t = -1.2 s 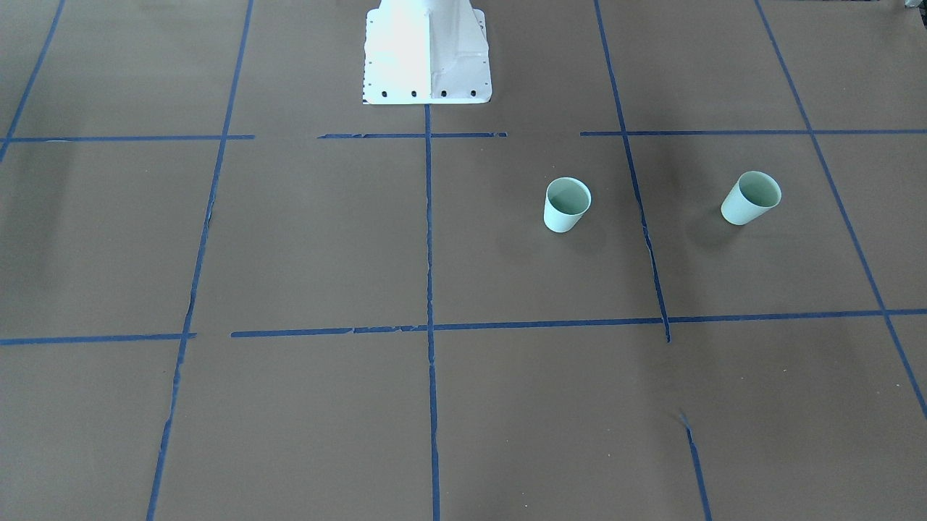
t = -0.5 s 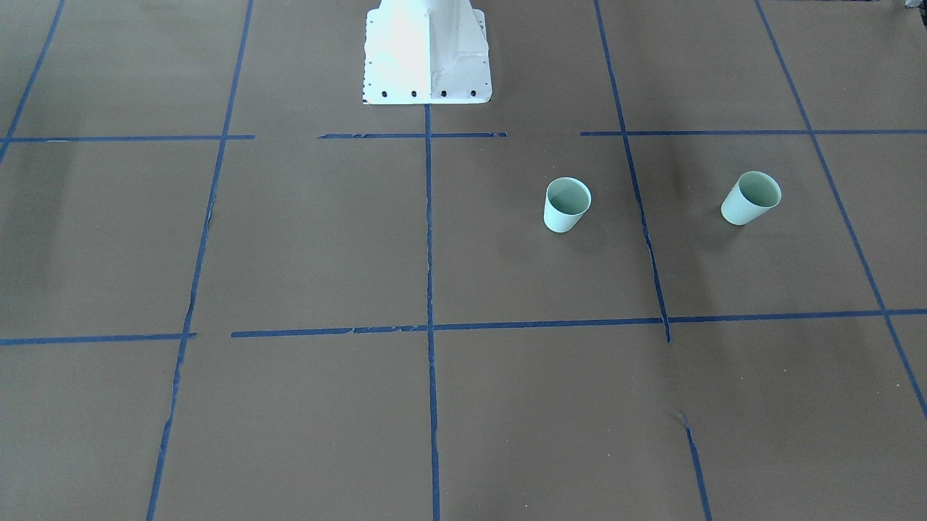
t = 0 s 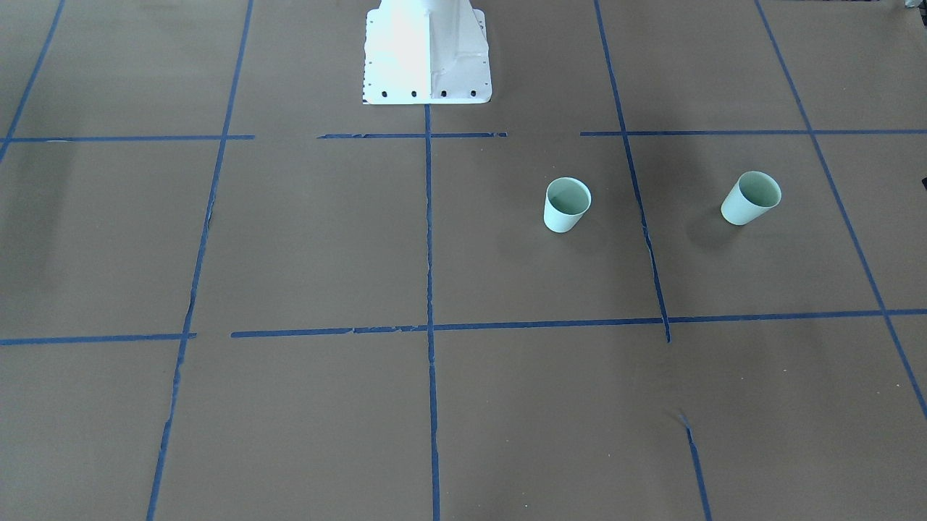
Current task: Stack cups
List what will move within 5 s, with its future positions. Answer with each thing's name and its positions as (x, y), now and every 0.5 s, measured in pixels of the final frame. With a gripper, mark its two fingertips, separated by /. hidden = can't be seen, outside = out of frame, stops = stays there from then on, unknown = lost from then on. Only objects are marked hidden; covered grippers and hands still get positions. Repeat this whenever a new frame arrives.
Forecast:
mint green cup: (750, 198) (750, 198) (750, 198) (750, 198) (750, 198) (748, 197) (742, 178) (726, 142) (670, 143) (634, 152) (610, 166)
robot's left gripper: outside/(925, 188) (899, 186)/(853, 188) (829, 187)/(788, 187) (807, 192)/(768, 191) (784, 193)/(745, 191) (760, 198)/(748, 197) (757, 176)/(755, 176) (754, 138)/(752, 138) (704, 138)/(702, 138) (622, 151)/(621, 151) (604, 173)/(603, 173)

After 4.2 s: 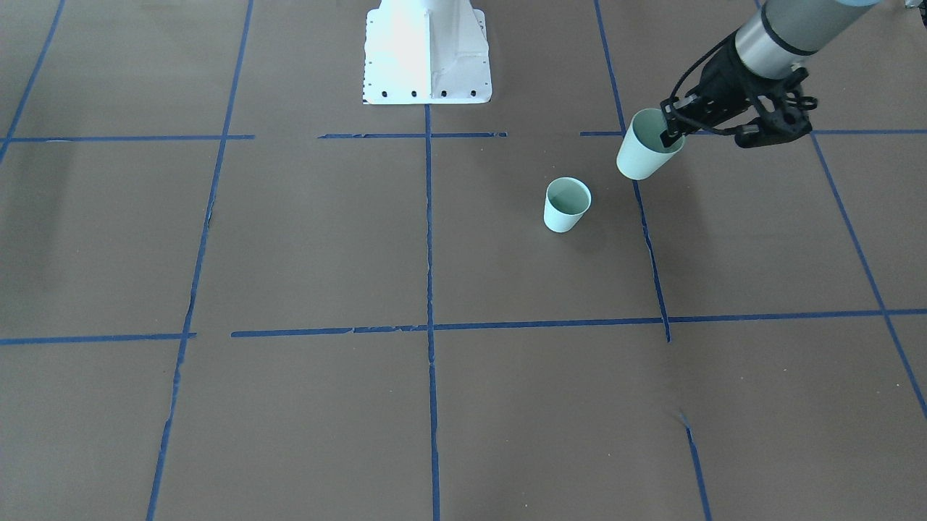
mint green cup: (649, 143) (625, 157) (601, 171) (582, 183) (577, 188) (573, 194) stops
robot's left gripper: (667, 142)/(665, 143) (610, 160)/(608, 160) (603, 178)/(601, 178) (597, 181)/(595, 181) (595, 181)/(592, 182) (622, 169)/(578, 172) (719, 193)/(667, 191) (895, 219)/(837, 215) outside outside outside

